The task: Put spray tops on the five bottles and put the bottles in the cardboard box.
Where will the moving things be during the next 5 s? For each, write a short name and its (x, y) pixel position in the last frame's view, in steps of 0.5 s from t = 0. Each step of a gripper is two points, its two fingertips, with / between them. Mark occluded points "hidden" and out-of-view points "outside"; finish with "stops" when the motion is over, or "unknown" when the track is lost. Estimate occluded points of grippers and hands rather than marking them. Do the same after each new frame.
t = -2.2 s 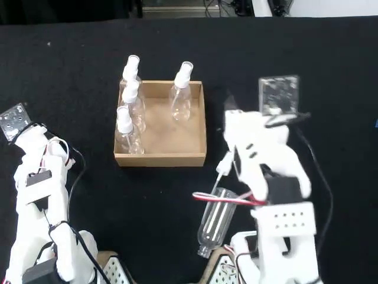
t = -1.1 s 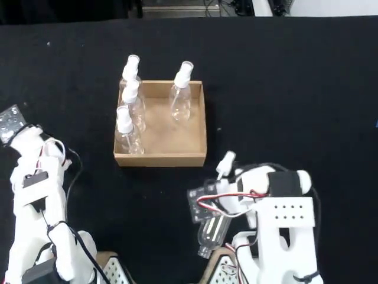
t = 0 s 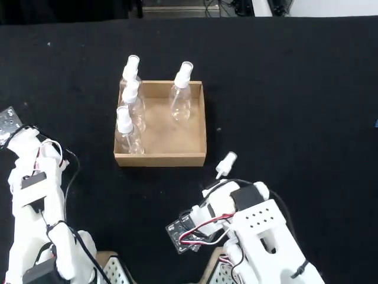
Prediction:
clear plastic bottle: (210, 221) (219, 199) (227, 176) (302, 159) (323, 166) (322, 168) (318, 169) (331, 155) (349, 147) hidden hidden
left gripper: (46, 169)/(52, 166) (46, 169)/(52, 166) (46, 169)/(52, 166) (47, 168)/(53, 166) (47, 168)/(53, 166) (47, 168)/(53, 166) (47, 168)/(53, 166) (44, 162)/(51, 160) (35, 106)/(47, 101) (137, 85)/(157, 84) (214, 119)/(236, 124)
right gripper: (221, 230)/(201, 214) (224, 210)/(216, 189) (227, 191)/(230, 163) (293, 169)/(312, 149) (314, 177)/(331, 155) (314, 179)/(329, 157) (310, 180)/(325, 157) (320, 160)/(342, 155) (336, 145)/(362, 154) (353, 156)/(374, 168) (363, 169)/(377, 182)

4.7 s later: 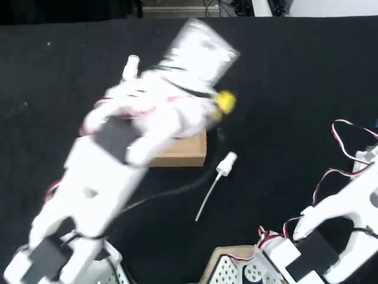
clear plastic bottle: hidden hidden hidden hidden hidden hidden hidden hidden hidden (303, 120) (255, 115)
white spray top with tube: (220, 176) (220, 176) (220, 176) (220, 176) (225, 180) (233, 186) (232, 188) hidden hidden (191, 101) (162, 88)
left gripper: (208, 95)/(230, 97) (218, 134)/(240, 143) (220, 155)/(243, 167) (220, 160)/(242, 171) (227, 165)/(244, 176) (235, 171)/(248, 181) (237, 174)/(248, 182) (240, 174)/(250, 182) (225, 146)/(239, 156) (198, 104)/(219, 116) (156, 69)/(185, 83)
right gripper: (360, 164)/(377, 177) (365, 172)/(377, 186) (367, 175)/(377, 189) (367, 175)/(377, 189) (367, 175)/(377, 189) (367, 175)/(377, 189) (367, 175)/(377, 189) (367, 175)/(377, 189) (344, 153)/(362, 163) (305, 117)/(336, 121) (243, 99)/(279, 101)

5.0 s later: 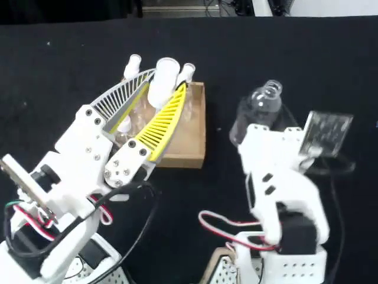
clear plastic bottle: (255, 115) (225, 127) (213, 132) (213, 134) (213, 134) (213, 134) (213, 134) (213, 134) (211, 136) (231, 133) (241, 119)
white spray top with tube: (162, 88) (171, 82) (179, 79) (187, 80) (197, 76) (193, 67) (212, 70) (219, 83) (213, 105) (237, 108) (250, 96)
left gripper: (156, 69)/(185, 83) (163, 64)/(193, 76) (171, 63)/(202, 74) (179, 64)/(210, 74) (189, 61)/(218, 70) (180, 55)/(213, 62) (204, 55)/(230, 63) (214, 69)/(236, 78) (172, 68)/(193, 74) (79, 84)/(96, 81) (48, 109)/(62, 103)
right gripper: (243, 99)/(279, 101) (208, 116)/(241, 110) (193, 123)/(225, 115) (193, 125)/(225, 116) (193, 125)/(224, 117) (193, 125)/(224, 117) (193, 125)/(224, 117) (193, 125)/(224, 117) (192, 126)/(223, 118) (215, 119)/(247, 115) (226, 102)/(259, 101)

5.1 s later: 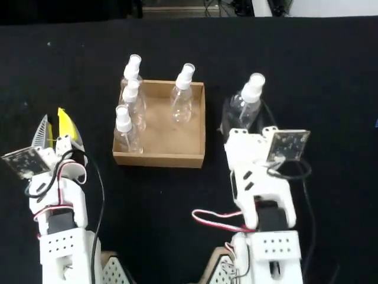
clear plastic bottle: (242, 115) (239, 117) (213, 115) (183, 125) (179, 126) (179, 126) (179, 131) (179, 131) (180, 131) (182, 129) (184, 129)
white spray top with tube: (251, 93) (245, 92) (217, 91) (185, 104) (179, 106) (179, 106) (177, 110) (177, 111) (178, 110) (181, 109) (183, 108)
left gripper: (47, 114)/(60, 108) (56, 129)/(68, 122) stops
right gripper: (227, 99)/(260, 98) (224, 102)/(255, 104) (196, 105)/(228, 96) (166, 113)/(195, 102) (163, 116)/(189, 105) (165, 118)/(190, 108) (164, 122)/(188, 113) (164, 122)/(187, 112) (164, 122)/(188, 112) (167, 121)/(191, 110) (169, 120)/(194, 109)

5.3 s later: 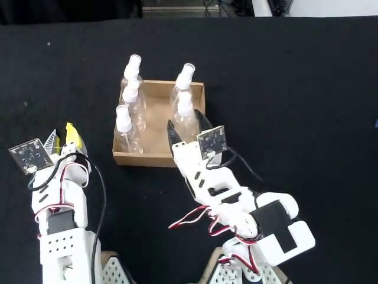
white spray top with tube: (185, 108) (187, 114) (184, 114) (180, 115) (179, 116) (181, 117) stops
left gripper: (56, 129)/(68, 122) (56, 129)/(68, 122) (56, 129)/(68, 122) (56, 129)/(68, 122) (56, 129)/(68, 122) (56, 129)/(68, 122) (56, 129)/(68, 122) (56, 129)/(68, 122) (56, 129)/(68, 122) (59, 131)/(66, 127) (62, 133)/(66, 130)
right gripper: (169, 120)/(195, 109) (169, 120)/(196, 109) (167, 120)/(194, 108) (165, 120)/(191, 109) (163, 119)/(189, 107) (163, 116)/(190, 104) (163, 104)/(191, 92) (162, 86)/(192, 73) (214, 100)/(236, 94) (248, 135)/(259, 134) (252, 180)/(259, 179)

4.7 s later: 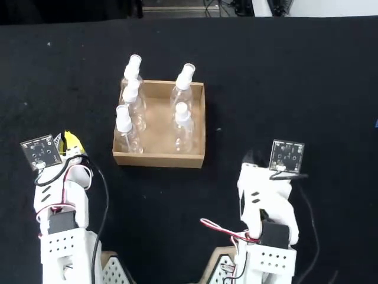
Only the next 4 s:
left gripper: (61, 133)/(66, 131) (66, 141)/(71, 139) (81, 179)/(87, 177) (81, 196)/(87, 194) stops
right gripper: (249, 151)/(258, 151) (253, 190)/(260, 189) stops

